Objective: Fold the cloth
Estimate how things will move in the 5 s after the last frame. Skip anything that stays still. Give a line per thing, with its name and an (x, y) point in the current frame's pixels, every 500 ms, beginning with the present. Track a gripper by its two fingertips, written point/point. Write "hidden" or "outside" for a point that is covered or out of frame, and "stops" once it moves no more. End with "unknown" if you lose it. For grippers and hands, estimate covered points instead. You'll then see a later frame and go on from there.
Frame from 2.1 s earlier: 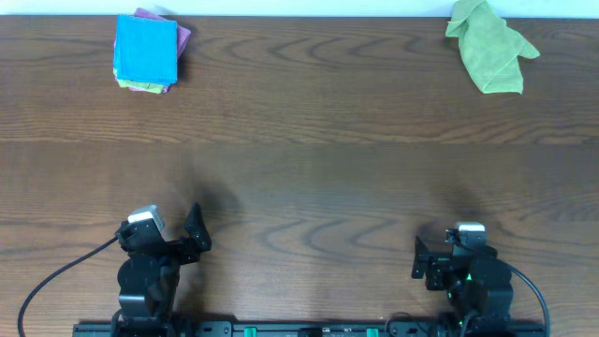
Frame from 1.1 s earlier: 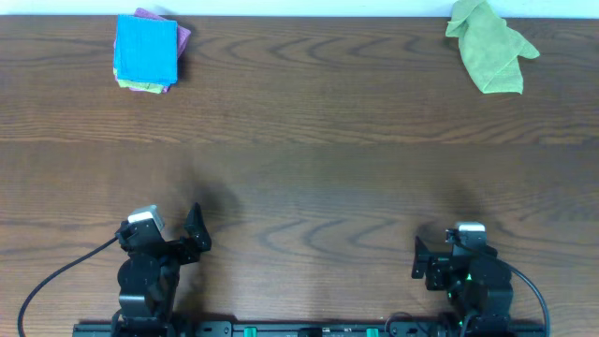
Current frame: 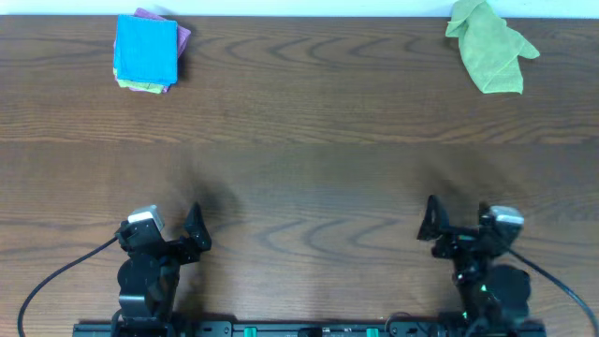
green cloth: (490, 47) (490, 47) (490, 47) (490, 47) (490, 47) (490, 47) (490, 47) (476, 53) (407, 86) (314, 138) (271, 149)
robot's right gripper: (433, 195)/(479, 202) (483, 143)/(527, 167) (500, 69)/(539, 91) (496, 53)/(533, 72) (493, 58)/(526, 77) (487, 73)/(513, 90) (494, 82)/(502, 88) (485, 82)/(485, 82) (414, 37)/(414, 37) (328, 100)/(328, 100) (386, 71)/(386, 71)

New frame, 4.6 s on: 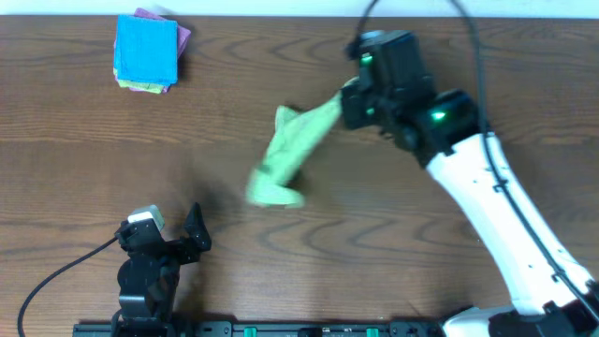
green cloth: (295, 150) (266, 149) (264, 148) (303, 150) (342, 151) (342, 151) (343, 152) (345, 151) (354, 146) (385, 150) (393, 152)
robot's right gripper: (357, 90)/(357, 90) (339, 87)/(339, 87) (380, 104)/(406, 103) (345, 124)/(384, 112) (314, 170)/(331, 159) (322, 166)/(336, 157) (335, 173)/(338, 172) (341, 175)/(341, 175) (386, 139)/(386, 139) (427, 136)/(483, 136) (416, 131)/(416, 131)

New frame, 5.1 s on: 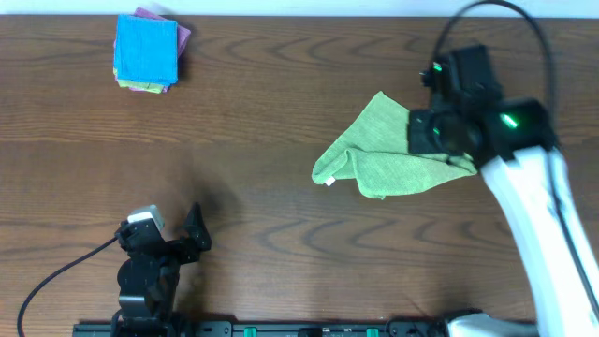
robot's left gripper: (157, 211)/(198, 204) (218, 219)/(244, 225) (257, 211)/(280, 223) (300, 176)/(329, 192) (323, 179)/(338, 187) (318, 172)/(332, 183) (319, 176)/(329, 186) (324, 185)/(324, 185) (320, 184)/(320, 184) (328, 177)/(328, 177) (322, 186)/(322, 187)
robot's right gripper: (424, 133)/(424, 133) (442, 247)/(501, 242) (435, 254)/(490, 241) (444, 244)/(502, 236) (451, 240)/(513, 231) (452, 239)/(516, 229) stops

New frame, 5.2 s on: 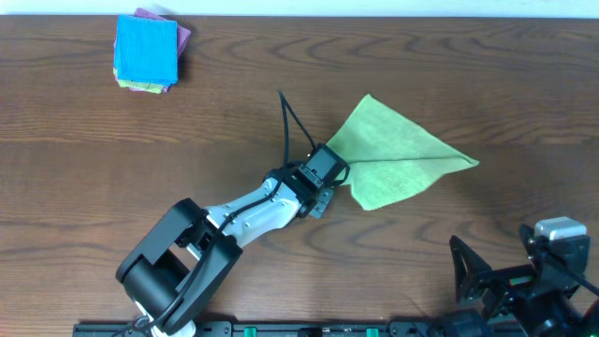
green cloth: (390, 154) (347, 168) (347, 168) (346, 169) (344, 171) (341, 181) (339, 187) (339, 187) (339, 187) (334, 187) (319, 179)
robot's left gripper: (311, 192)/(311, 193) (273, 214)/(274, 215) (274, 214)/(275, 214) (275, 214)/(276, 214) (276, 213)/(276, 214) (266, 190)/(266, 190) (295, 154)/(295, 155) (324, 130)/(324, 130) (328, 120)/(328, 120) (316, 124)/(317, 124) (269, 118)/(270, 118)
robot's right gripper: (452, 237)/(516, 227) (449, 201)/(456, 200) (383, 200)/(383, 200) (353, 202)/(353, 202) (347, 213)/(347, 213) (358, 239)/(358, 239) (373, 235)/(373, 235) (402, 207)/(402, 207) (403, 212)/(403, 212) stops

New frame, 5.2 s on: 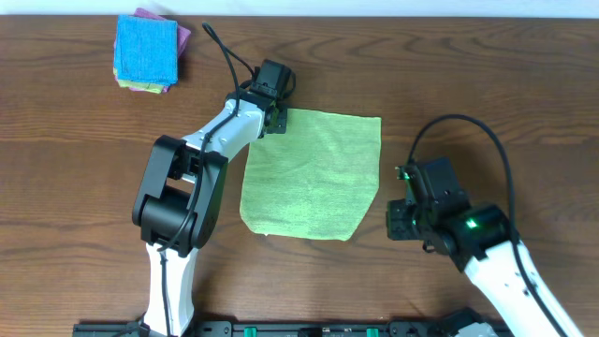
robot's right gripper: (396, 216)/(396, 216) (375, 221)/(381, 221) (365, 219)/(367, 219) (341, 200)/(347, 199) (326, 203)/(337, 201) (320, 205)/(334, 202) (327, 201)/(327, 201) (325, 208)/(334, 206) (319, 209)/(329, 206) stops

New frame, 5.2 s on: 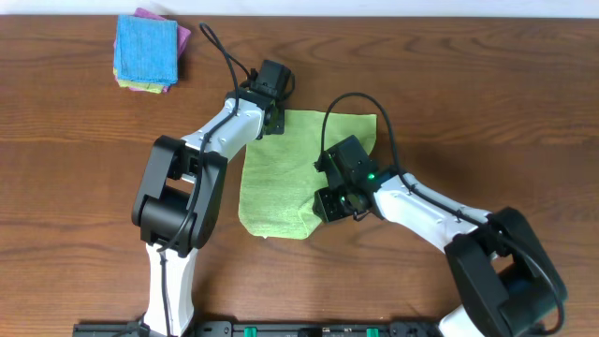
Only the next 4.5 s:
robot's left gripper: (263, 121)/(263, 121) (263, 121)/(263, 121) (263, 122)/(263, 122) (262, 123)/(263, 123) (255, 123)/(256, 123) (222, 111)/(253, 109) (197, 135)/(239, 128) (213, 187)/(249, 181) (235, 221)/(264, 217) (233, 213)/(262, 210)
robot's right gripper: (313, 211)/(327, 207) (322, 210)/(323, 210) (327, 210)/(327, 210) (344, 227)/(344, 227) (358, 239)/(358, 239) (358, 238)/(358, 238) (348, 237)/(386, 227) (364, 217)/(406, 212) (379, 215)/(379, 215) (367, 211)/(367, 211)

